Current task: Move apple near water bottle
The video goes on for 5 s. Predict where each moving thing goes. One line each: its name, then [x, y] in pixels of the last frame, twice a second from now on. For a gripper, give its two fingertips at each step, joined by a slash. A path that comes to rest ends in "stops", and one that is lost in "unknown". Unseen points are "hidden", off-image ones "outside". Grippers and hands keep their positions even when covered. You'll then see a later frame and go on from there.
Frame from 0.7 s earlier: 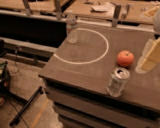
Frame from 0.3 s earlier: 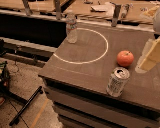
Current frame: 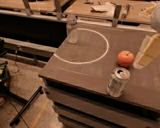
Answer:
red apple: [126, 59] [126, 59] [126, 59] [126, 59] [125, 59] [123, 58] [113, 49] [100, 39] [93, 37] [90, 38] [89, 38]
robot gripper: [137, 66]/[139, 15] [135, 60]/[141, 20] [131, 62]/[140, 30] [127, 67]/[138, 40] [122, 67]/[130, 48] [119, 65]/[123, 52] [109, 56]/[114, 44] [97, 46]/[102, 34] [89, 44]/[94, 33] [86, 44]/[91, 33] [85, 44]/[90, 34]

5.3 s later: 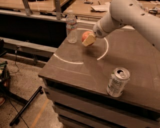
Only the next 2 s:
red apple: [88, 38] [86, 38] [84, 39] [83, 41] [84, 43]
robot gripper: [84, 45]/[89, 34] [81, 44]/[86, 34] [79, 45]/[84, 35] [78, 47]/[84, 35] [78, 50]/[86, 32]

